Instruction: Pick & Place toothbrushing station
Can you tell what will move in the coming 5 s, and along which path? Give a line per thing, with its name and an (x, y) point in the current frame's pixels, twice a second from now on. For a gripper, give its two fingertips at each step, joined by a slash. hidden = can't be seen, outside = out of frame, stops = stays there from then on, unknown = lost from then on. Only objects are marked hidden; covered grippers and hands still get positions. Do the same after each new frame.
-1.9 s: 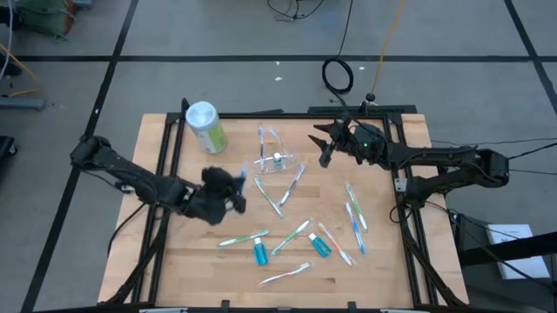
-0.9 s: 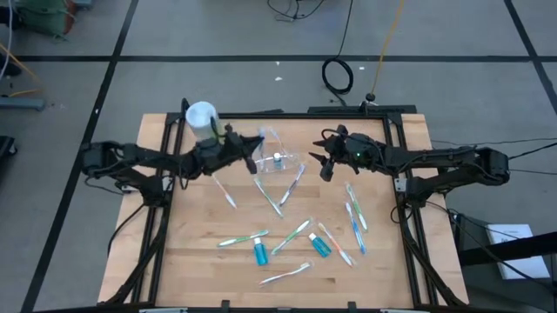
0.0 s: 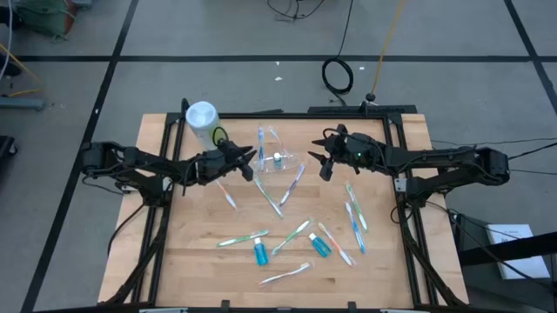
purple toothbrush: (292, 185) (292, 185) (292, 185) (292, 185) (292, 186) (292, 186) (297, 187) (297, 187) (299, 183) (297, 181) (301, 160)
robot's left gripper: (253, 147)/(257, 151) (255, 150)/(259, 155) (260, 157)/(262, 164) stops
robot's right gripper: (308, 151)/(312, 142) (301, 161)/(303, 152) (285, 196)/(282, 186) (288, 181)/(289, 173) (297, 169)/(300, 161) (302, 169)/(306, 162) (304, 169)/(307, 161) (307, 185)/(306, 177) (311, 179)/(309, 172) (309, 179)/(309, 178) (307, 150)/(307, 150)

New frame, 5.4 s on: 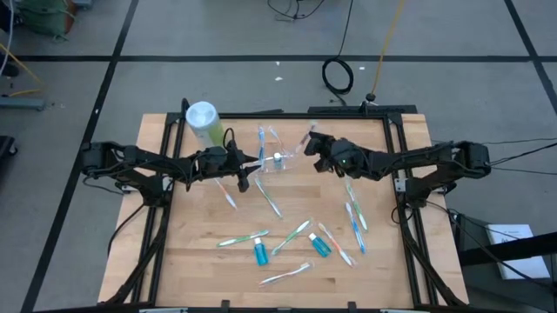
purple toothbrush: (305, 138) (300, 143) (296, 143) (294, 142) stops
robot's left gripper: (259, 160)/(261, 166) (259, 160)/(261, 166) (258, 160)/(261, 166) (258, 160)/(261, 166) (258, 160)/(261, 166) (259, 160)/(261, 166) (259, 159)/(261, 165) (259, 161)/(261, 166) (269, 189)/(269, 196) (250, 207)/(253, 212) (215, 188)/(221, 187)
robot's right gripper: (310, 132)/(310, 132) (300, 139)/(300, 139) (299, 140)/(298, 140) (300, 141)/(298, 138) (297, 149)/(298, 143) (296, 151)/(299, 145) (290, 168)/(290, 162) stops

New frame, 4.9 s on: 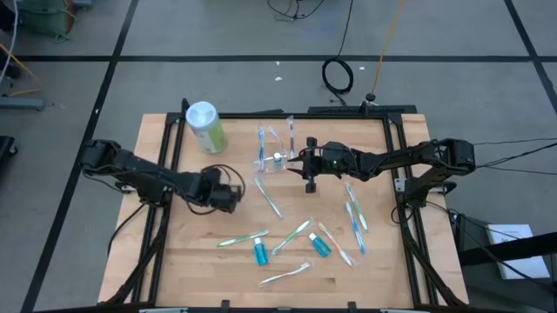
orange toothbrush: (224, 190) hidden hidden (220, 184) (236, 160) (252, 142) (268, 131) (263, 135) (249, 136) (255, 136) (261, 137)
robot's left gripper: (220, 190)/(226, 190) (214, 185)/(220, 182) (211, 182)/(217, 180) (219, 176)/(220, 176) (226, 155)/(227, 156) (261, 139)/(263, 141) (269, 129)/(271, 130) (258, 134)/(259, 134) (248, 132)/(249, 132) (252, 129)/(254, 129) (258, 135)/(260, 136)
robot's right gripper: (287, 168)/(287, 161) (287, 168)/(287, 162) (287, 174)/(287, 168) (288, 180)/(287, 174) (291, 184)/(290, 177) (291, 184)/(291, 178) (289, 182)/(288, 175) stops

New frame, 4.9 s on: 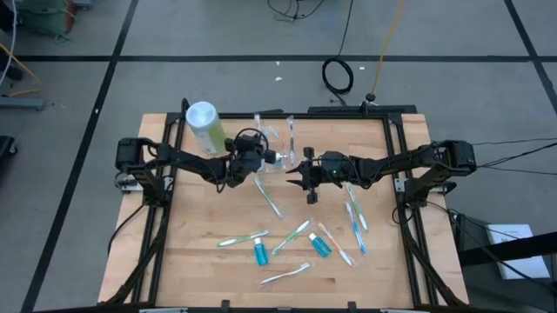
orange toothbrush: (260, 136) (262, 139) (264, 141) (262, 148) (264, 150) (265, 152) (265, 155) (265, 155) (265, 155) (261, 154) (259, 153)
robot's left gripper: (259, 134)/(260, 135) (260, 136)/(262, 137) (261, 137)/(263, 138) (259, 143)/(262, 144) (264, 147)/(270, 152) (259, 137)/(266, 143) (275, 121)/(280, 128) (277, 126)/(282, 133) (278, 130)/(278, 130) (265, 139)/(265, 139) (252, 142)/(254, 143)

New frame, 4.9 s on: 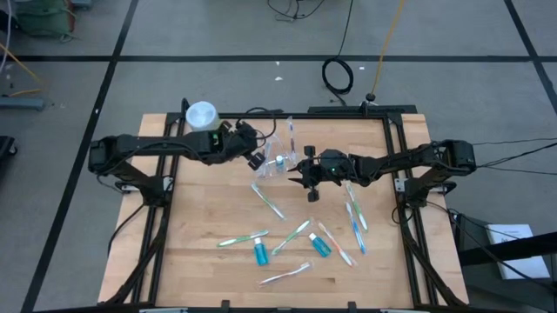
green toothbrush: (356, 206) (356, 206) (356, 206) (356, 206) (356, 207) (359, 203) (333, 182) (316, 158) (298, 146) (295, 143) (294, 143)
robot's left gripper: (252, 142)/(253, 143) (250, 142)/(254, 146) (239, 131)/(245, 136) (240, 131)/(245, 137) (239, 131)/(245, 137) (240, 130)/(245, 136) (241, 130)/(246, 136) (241, 130)/(246, 136) (243, 128)/(248, 134) (245, 134)/(249, 141) (247, 168)/(250, 175)
robot's right gripper: (288, 178)/(288, 171) (288, 177)/(287, 171) (288, 178)/(288, 171) (329, 191)/(332, 187) (350, 194)/(355, 191) (352, 195)/(354, 194) (324, 180)/(324, 180) (313, 152)/(313, 152) (293, 137)/(293, 137) stops

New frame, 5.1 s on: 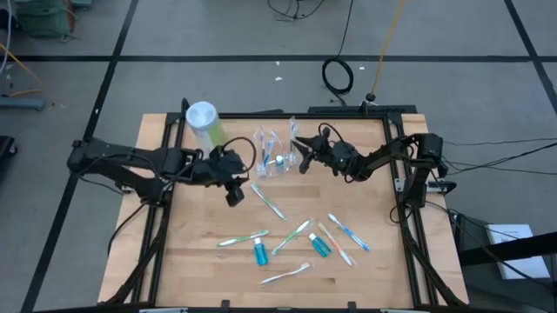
green toothbrush: (243, 238) (243, 238) (242, 238) (241, 238) (241, 239) (241, 241) (241, 241) (246, 235) (247, 217) (254, 191) (268, 155)
robot's left gripper: (246, 171)/(249, 178) (253, 207)/(255, 214) (261, 220)/(263, 227) (260, 227)/(261, 234) (263, 224)/(263, 225) (258, 222)/(258, 223) (252, 235)/(252, 240) (254, 230)/(254, 239) (254, 213)/(255, 218) (263, 198)/(263, 199) (274, 156)/(274, 156)
robot's right gripper: (292, 142)/(294, 138) (290, 143)/(293, 137) (289, 144)/(293, 138) (287, 150)/(291, 143) (287, 150)/(291, 144) (288, 151)/(291, 145) (288, 151)/(291, 145) (288, 151)/(291, 145) (288, 151)/(291, 145) (290, 156)/(292, 149) (300, 149)/(303, 141)

